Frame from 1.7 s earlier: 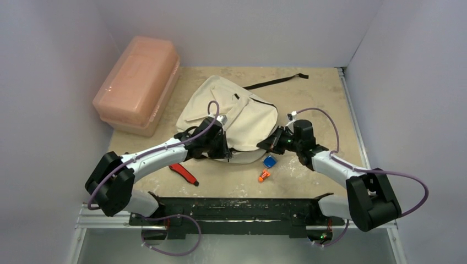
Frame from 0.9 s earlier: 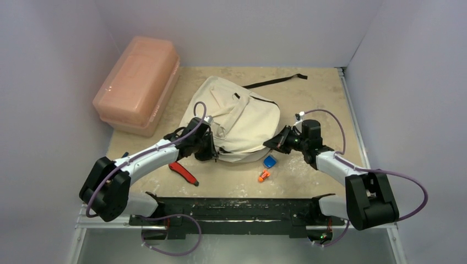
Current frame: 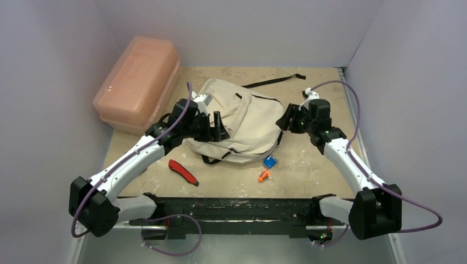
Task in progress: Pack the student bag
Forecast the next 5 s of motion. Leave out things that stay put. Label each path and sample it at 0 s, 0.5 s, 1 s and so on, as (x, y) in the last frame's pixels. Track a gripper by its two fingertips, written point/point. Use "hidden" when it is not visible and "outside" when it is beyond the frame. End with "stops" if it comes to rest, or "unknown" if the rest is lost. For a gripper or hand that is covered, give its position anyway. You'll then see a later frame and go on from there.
robot's left gripper: (215, 136)/(229, 137) (211, 143)/(226, 140) (214, 153)/(228, 151) (215, 154)/(229, 151) (216, 154)/(229, 150) (225, 149)/(234, 143) (213, 117)/(222, 111) (223, 103)/(230, 94) (223, 101)/(230, 92) (222, 102)/(231, 93) (209, 123)/(221, 117)
robot's right gripper: (277, 122)/(287, 123) (248, 81)/(258, 79) (230, 87)/(235, 85) (232, 96)/(238, 92) (236, 95)/(236, 95) (233, 94)/(233, 94) (233, 100)/(233, 100) (232, 103)/(232, 103) (222, 129)/(222, 129) (217, 138)/(218, 138) (234, 136)/(250, 130)

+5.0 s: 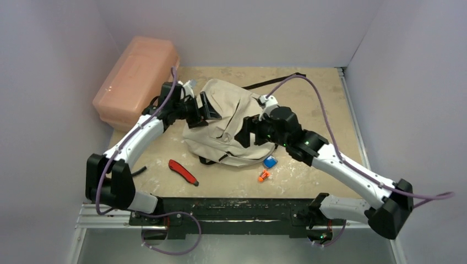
small orange marker: (263, 176) (263, 176) (263, 176) (263, 176) (265, 176) (261, 144) (256, 139) (252, 135) (253, 130) (256, 124) (259, 118)
robot's left gripper: (209, 124)/(221, 118) (212, 143)/(224, 139) (213, 143)/(225, 141) (212, 144)/(224, 142) (210, 143)/(222, 140) (218, 108)/(232, 108) (230, 110)/(238, 110) (231, 113)/(237, 113) (230, 110)/(233, 110) (240, 116)/(242, 116) (250, 124)/(256, 124)
robot's right gripper: (235, 136)/(251, 130) (264, 172)/(280, 180) (257, 172)/(272, 182) (260, 173)/(270, 181) (264, 173)/(270, 176) (259, 142)/(264, 143) (252, 134)/(257, 135) (250, 133)/(254, 134) (241, 123)/(245, 124) (252, 114)/(255, 116) (258, 113)/(262, 115)

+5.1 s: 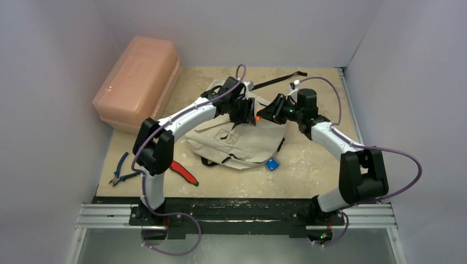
small blue block: (272, 164) (272, 164) (272, 164) (272, 164) (272, 164) (272, 164) (272, 164) (272, 164) (271, 165) (266, 170) (261, 175)
robot's left gripper: (248, 124)/(256, 124) (231, 116)/(239, 119) (230, 120)/(241, 123) (235, 121)/(235, 121) (230, 113)/(230, 113) (230, 114)/(230, 114) (227, 113)/(227, 113) (231, 119)/(231, 119) (233, 120)/(233, 120) (233, 121)/(233, 121) (232, 124)/(232, 124)
robot's right gripper: (258, 113)/(262, 115) (258, 114)/(261, 116) (258, 117)/(261, 119) (257, 117)/(260, 119) (240, 114)/(243, 116) (226, 113)/(228, 115) (224, 113)/(233, 115) (250, 126)/(264, 124) (264, 158)/(283, 161) (258, 163)/(277, 164) (249, 171)/(263, 169)

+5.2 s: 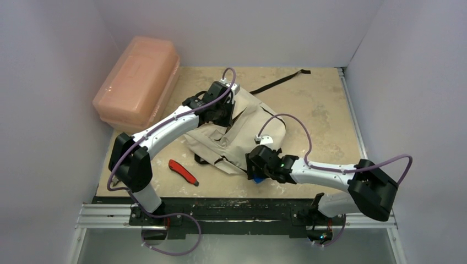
small blue block: (259, 177) hidden hidden hidden (243, 119) (240, 120) (250, 130) (269, 149) (282, 163) stops
robot's left gripper: (232, 124)/(232, 124) (232, 124)/(232, 124) (232, 124)/(232, 124) (232, 124)/(232, 124) (232, 117)/(232, 117) (233, 115)/(233, 115) (232, 116)/(232, 116) (235, 120)/(235, 120) stops
robot's right gripper: (248, 173)/(264, 171) (250, 182)/(265, 178) (255, 178)/(266, 176) (246, 156)/(256, 153) (236, 125)/(243, 123) (230, 115)/(240, 112) (236, 112)/(252, 106) (254, 128)/(271, 134) (273, 149)/(290, 160) (283, 159)/(298, 171) (282, 159)/(296, 167)

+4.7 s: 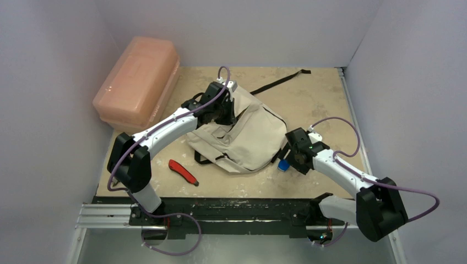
small blue block: (283, 166) (282, 165) (279, 161) (254, 136) hidden hidden hidden hidden hidden hidden hidden
robot's left gripper: (237, 122)/(237, 122) (237, 122)/(237, 122) (237, 122)/(237, 122) (237, 121)/(237, 121) (235, 117)/(235, 117) (235, 112)/(235, 112) (233, 114)/(233, 114) (234, 118)/(234, 118) (237, 124)/(238, 124) (221, 122)/(234, 121) (201, 135)/(214, 134)
robot's right gripper: (283, 158)/(297, 168) (281, 158)/(294, 166) (281, 157)/(288, 162) (253, 129)/(259, 131) (233, 112)/(237, 114) (226, 103)/(229, 104) (232, 107)/(242, 108) (241, 113)/(253, 114) (246, 106)/(258, 111) (249, 113)/(262, 112) (224, 140)/(231, 120)

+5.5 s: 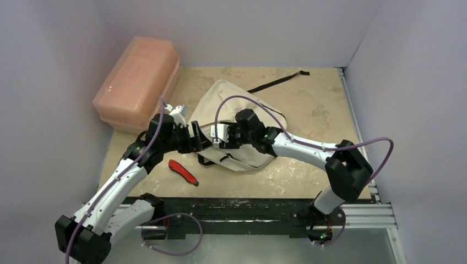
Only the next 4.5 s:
beige backpack: (236, 128) (236, 128) (236, 128) (236, 128) (237, 127) (237, 125) (241, 112) stops
robot's left gripper: (199, 145)/(212, 144) (200, 148)/(212, 146) (195, 145)/(208, 143) (197, 150)/(208, 148) (216, 150)/(225, 145) (219, 156)/(228, 148) (217, 155)/(227, 148) (233, 112)/(245, 113) (239, 109)/(245, 109) (245, 111)/(245, 111)
robot's right gripper: (223, 141)/(224, 130) (221, 142)/(221, 132) (220, 142)/(220, 133) (221, 134)/(221, 134) (224, 129)/(224, 129) (231, 117)/(231, 117) (243, 90)/(243, 90) stops

